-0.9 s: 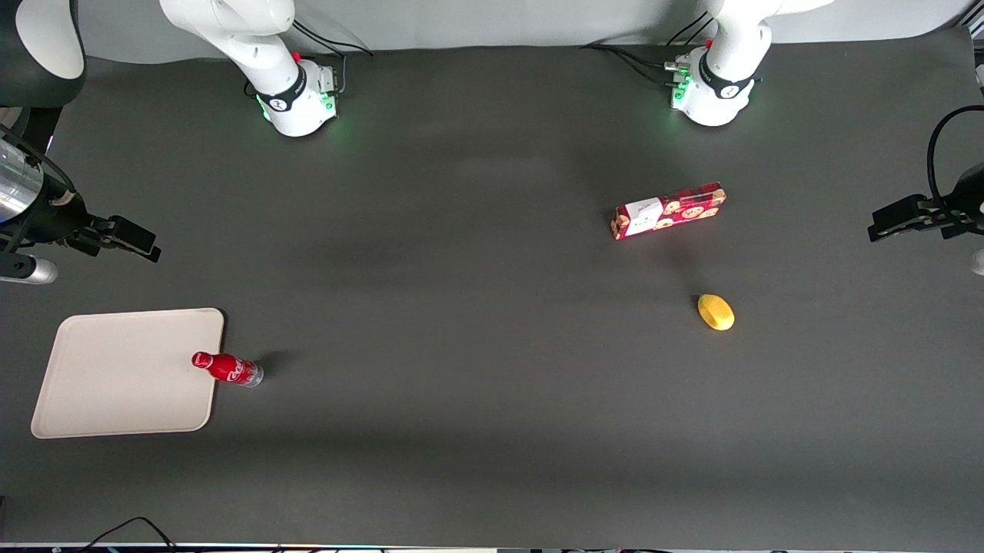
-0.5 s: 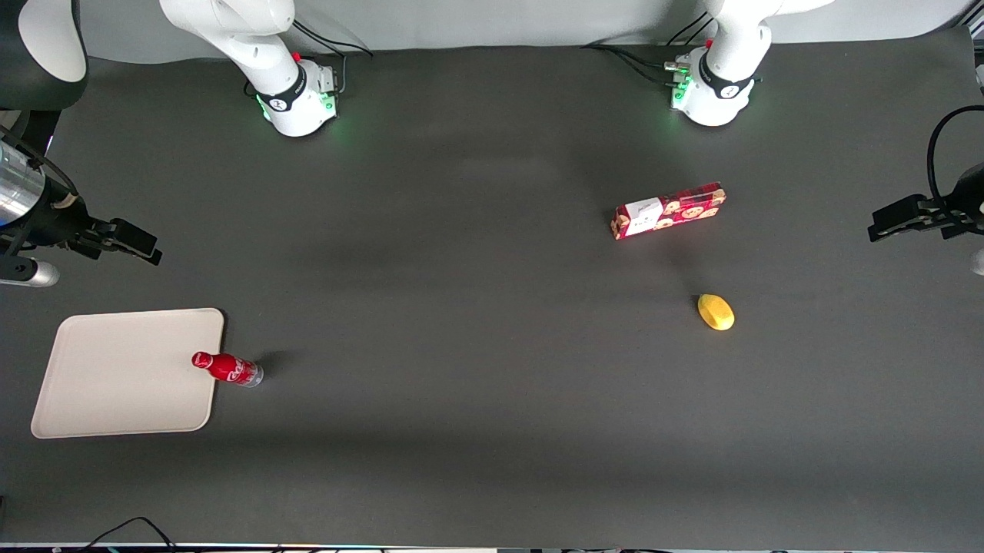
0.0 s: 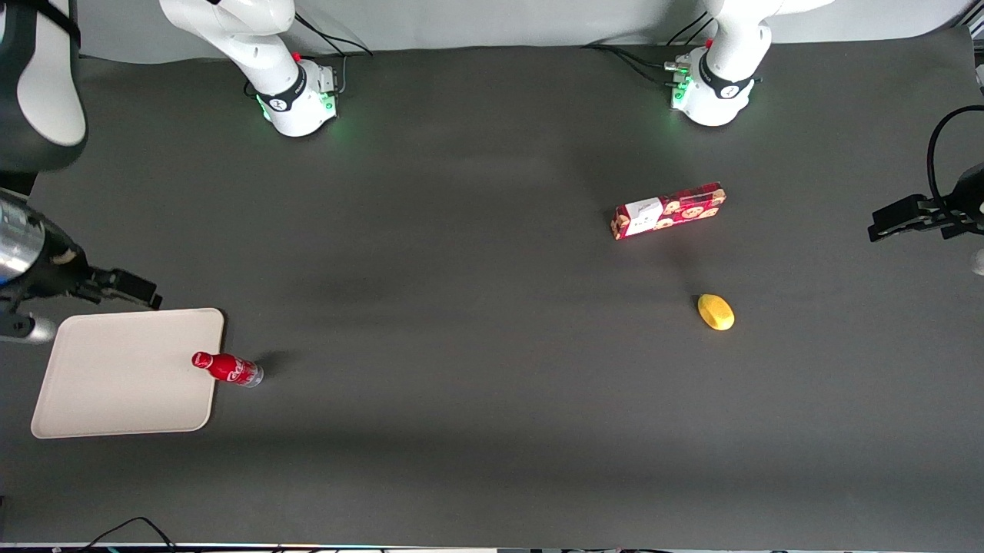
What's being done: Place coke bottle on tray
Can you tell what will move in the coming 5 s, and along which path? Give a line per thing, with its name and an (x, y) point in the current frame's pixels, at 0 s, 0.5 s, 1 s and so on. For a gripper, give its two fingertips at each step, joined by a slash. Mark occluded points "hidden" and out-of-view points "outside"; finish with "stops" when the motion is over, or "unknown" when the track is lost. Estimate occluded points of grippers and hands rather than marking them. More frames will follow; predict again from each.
red coke bottle: (229, 369) (229, 369) (229, 369) (229, 369) (229, 369) (229, 369) (228, 369) (228, 369) (228, 370) (219, 372) (169, 372)
gripper: (106, 298)/(159, 304) (147, 369)/(197, 372) (170, 375)/(219, 375) (181, 369)/(227, 369) (190, 364)/(234, 364) (196, 363)/(231, 363) (206, 364)/(223, 364) (206, 364)/(223, 364) (206, 365)/(223, 365) (203, 366)/(221, 366) (146, 366)/(166, 367)

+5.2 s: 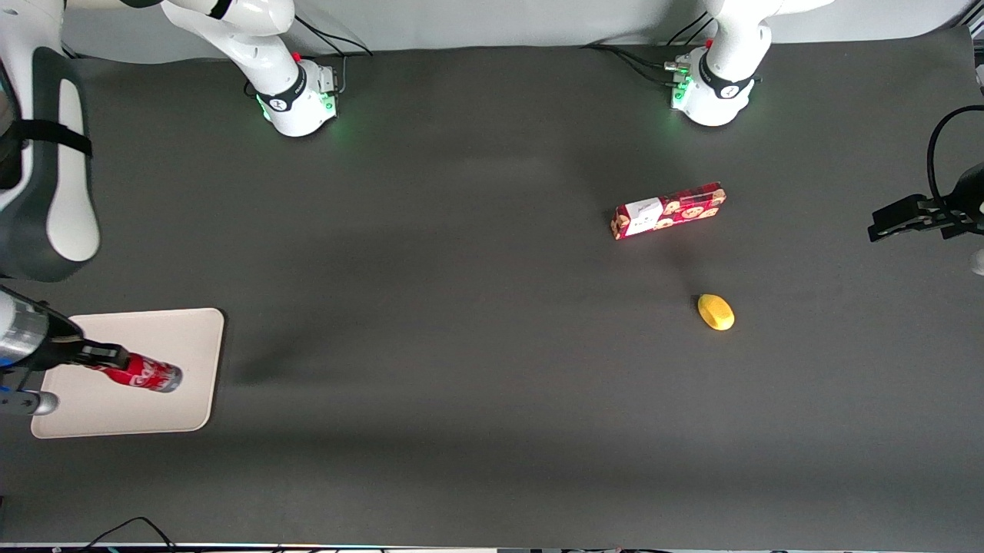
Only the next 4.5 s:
red coke bottle: (141, 372) (46, 355) (20, 353) (34, 359) (45, 361) stops
gripper: (111, 364)/(132, 366) outside/(21, 348) outside outside/(18, 352) (9, 355)/(27, 355) outside/(27, 358) outside outside/(10, 363) (72, 293)/(126, 289) (120, 255)/(172, 253)

